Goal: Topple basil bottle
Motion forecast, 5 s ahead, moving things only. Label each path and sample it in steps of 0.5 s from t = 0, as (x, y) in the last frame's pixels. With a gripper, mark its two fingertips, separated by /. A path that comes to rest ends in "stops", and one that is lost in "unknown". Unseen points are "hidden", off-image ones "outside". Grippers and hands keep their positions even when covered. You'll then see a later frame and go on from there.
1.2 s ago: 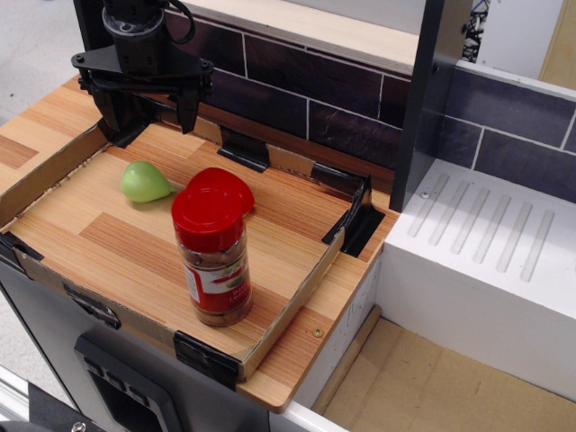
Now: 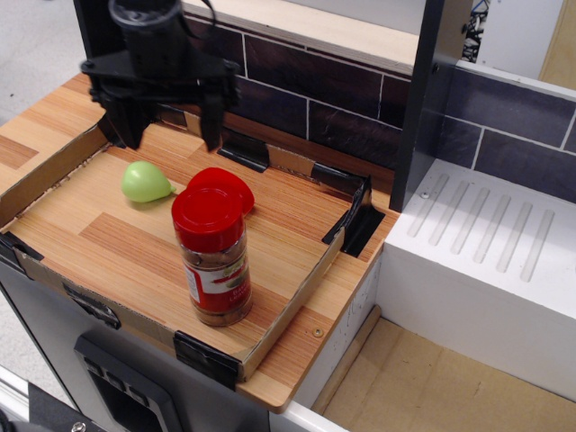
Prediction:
basil bottle with red cap: (215, 258) (215, 258) (214, 258) (213, 259) (209, 262) (187, 259) (201, 258) (220, 262) (240, 266) (259, 267) (265, 276)
black robot gripper: (133, 149)/(212, 149) (146, 169)/(227, 176) (158, 190)/(241, 203) (167, 209)/(250, 228) (162, 222)/(238, 246) (142, 210)/(216, 232) (166, 202)/(236, 224) (200, 198)/(266, 223) (235, 205)/(296, 232) (254, 207)/(317, 232) (262, 211)/(328, 234)

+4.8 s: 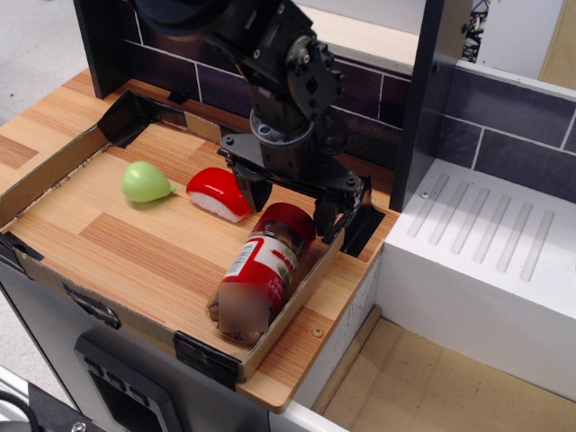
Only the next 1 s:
black robot gripper: (257, 211)/(322, 235) (264, 202)/(332, 224) (251, 158)/(325, 172)

